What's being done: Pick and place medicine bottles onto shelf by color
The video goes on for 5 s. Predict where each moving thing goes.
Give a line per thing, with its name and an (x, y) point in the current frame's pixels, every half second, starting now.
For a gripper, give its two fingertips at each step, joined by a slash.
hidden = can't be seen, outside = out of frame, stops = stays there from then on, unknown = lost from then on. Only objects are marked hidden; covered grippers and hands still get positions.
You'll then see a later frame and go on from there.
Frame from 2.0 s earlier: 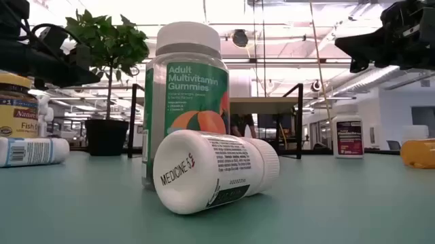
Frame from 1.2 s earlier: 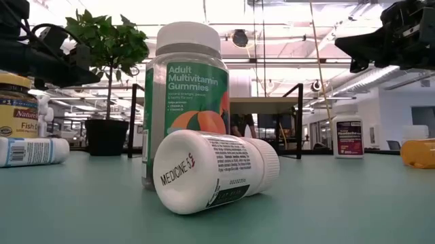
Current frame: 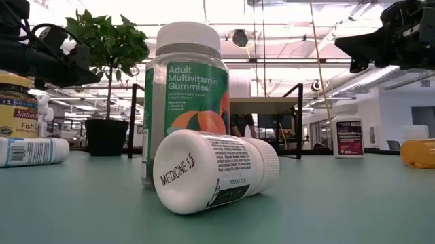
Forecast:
amber fish oil bottle with yellow cap: (9, 117) (9, 117) (9, 117) (9, 117) (9, 117) (9, 117) (9, 117) (9, 117) (9, 116) (22, 112) (75, 95)
robot's left gripper: (100, 80)/(100, 79) (100, 80)/(100, 79) (100, 80)/(100, 79) (100, 80)/(100, 79) (102, 78)/(102, 78) (109, 36)/(109, 35) (69, 55)/(68, 51) (23, 64)/(35, 59) (1, 85)/(13, 85) (6, 85)/(12, 85) (45, 64)/(51, 58)
robot's right gripper: (337, 49)/(337, 49) (337, 49)/(337, 49) (337, 49)/(337, 49) (336, 49)/(336, 49) (326, 56)/(326, 56) (324, 36)/(321, 40) (309, 57)/(307, 69) (307, 57)/(303, 72) (307, 55)/(303, 71) (307, 54)/(303, 70) (307, 50)/(303, 67)

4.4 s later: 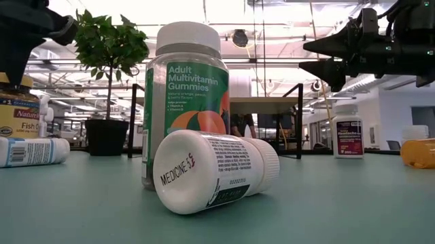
amber fish oil bottle with yellow cap: (11, 116) (64, 98) (117, 81) (160, 66) hidden hidden hidden hidden hidden hidden hidden
robot's left gripper: (6, 85)/(12, 85) (29, 74)/(34, 70) (108, 40)/(113, 33) (166, 50)/(170, 48) (160, 70)/(166, 68) (161, 69)/(167, 68) (160, 70)/(168, 68) (162, 31)/(170, 28) (181, 14)/(185, 7) (198, 7)/outside (189, 37)/outside
robot's right gripper: (307, 54)/(303, 70) (307, 50)/(303, 67) (306, 53)/(303, 68) (305, 57)/(303, 72) (304, 70)/(304, 83) (304, 70)/(304, 83) (304, 70)/(304, 82) (304, 64)/(304, 77) (306, 57)/(304, 70) (319, 74)/(310, 91) (318, 63)/(310, 80)

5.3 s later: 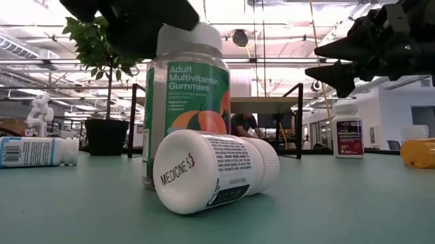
green multivitamin gummies bottle: (187, 106) (200, 73) (206, 49) (185, 65) (172, 77) (173, 81) stops
white bottle marked MEDICINE 5: (215, 171) (233, 173) (247, 174) stops
robot's left gripper: (199, 61)/(201, 26) (213, 70)/(220, 48) (208, 23)/(216, 0) (181, 47)/(190, 43) (172, 68)/(181, 65) (172, 73)/(181, 71) (171, 73)/(180, 71) (170, 70)/(183, 67) (168, 36)/(179, 26) (179, 30)/(189, 17) (193, 52)/(204, 42)
robot's right gripper: (319, 61)/(311, 78) (319, 58)/(310, 74) (321, 61)/(312, 79) (322, 60)/(312, 78) (321, 63)/(312, 78) (321, 63)/(312, 78) (321, 63)/(312, 78) (320, 57)/(311, 72) (298, 75)/(301, 75) (325, 70)/(334, 65) (339, 93)/(349, 93)

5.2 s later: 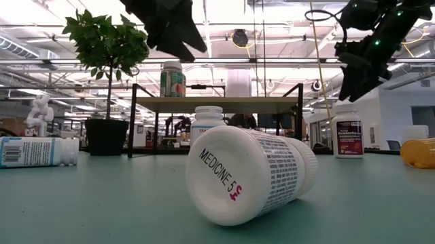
white headache medicine bottle with maroon label: (347, 131) (347, 131) (347, 131) (345, 131) (340, 131) (337, 131) (332, 124) (324, 94) (307, 48) (282, 31) (243, 62)
robot's left gripper: (195, 61)/(206, 52) (193, 60)/(206, 54) (189, 55)/(201, 48) (188, 55)/(200, 48) (189, 52)/(201, 44) (189, 51)/(200, 42) (190, 49)/(202, 41) (189, 50)/(203, 43) (188, 50)/(203, 42) (191, 56)/(205, 47) (214, 45)/(227, 33)
robot's right gripper: (340, 94)/(350, 95) (340, 101)/(357, 102) (331, 95)/(347, 96) (341, 98)/(358, 99) (332, 117)/(351, 119) (328, 132)/(344, 132) (327, 130)/(336, 129) (321, 93)/(331, 92) (303, 45)/(308, 50) (281, 39)/(280, 47) (237, 76)/(242, 81)

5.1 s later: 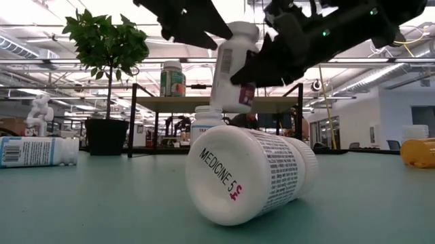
white headache medicine bottle with maroon label: (235, 68) (232, 74) (230, 75) (201, 55) (179, 44) (175, 54) (171, 65) (168, 72) (165, 72) stops
white and blue Trader Joe's bottle: (209, 137) (200, 137) stops
robot's left gripper: (218, 49)/(232, 39) (237, 49)/(252, 37) (238, 49)/(248, 41) (222, 39)/(230, 31) (175, 22)/(183, 16) (171, 50)/(182, 46) (171, 54)/(182, 52) (173, 60)/(184, 58) (169, 62)/(183, 60) (165, 42)/(179, 39) (139, 51)/(151, 47)
robot's right gripper: (236, 82)/(241, 87) (232, 90)/(238, 92) (230, 87)/(236, 90) (236, 54)/(243, 65) (277, 36)/(279, 55) (281, 34)/(282, 54) (281, 34)/(282, 54) (281, 34)/(282, 54) (281, 34)/(282, 54) (281, 36)/(282, 56) (282, 43)/(283, 61)

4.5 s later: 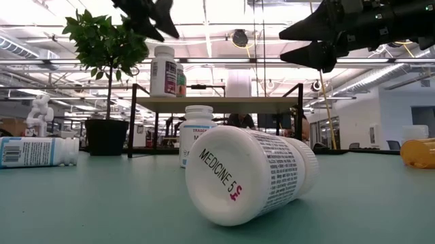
white and blue Trader Joe's bottle: (198, 137) (198, 137) (198, 137) (198, 137) (198, 137) (198, 137) (198, 137) (198, 137) (198, 137) (198, 136) (213, 89)
robot's left gripper: (165, 42)/(179, 39) (139, 51)/(151, 47) (145, 71)/(153, 70) (146, 78)/(153, 77) (147, 78)/(155, 77) (144, 65)/(150, 63) (150, 47)/(152, 39) (165, 76)/(168, 72) (152, 75)/(155, 71) stops
robot's right gripper: (281, 36)/(282, 56) (282, 43)/(283, 61) (282, 40)/(283, 59) (282, 41)/(283, 59) (282, 41)/(283, 59) (283, 40)/(282, 58) (311, 39)/(289, 64) (275, 64)/(256, 81) (210, 95)/(202, 105) (201, 117)/(197, 120) (211, 76)/(210, 79)

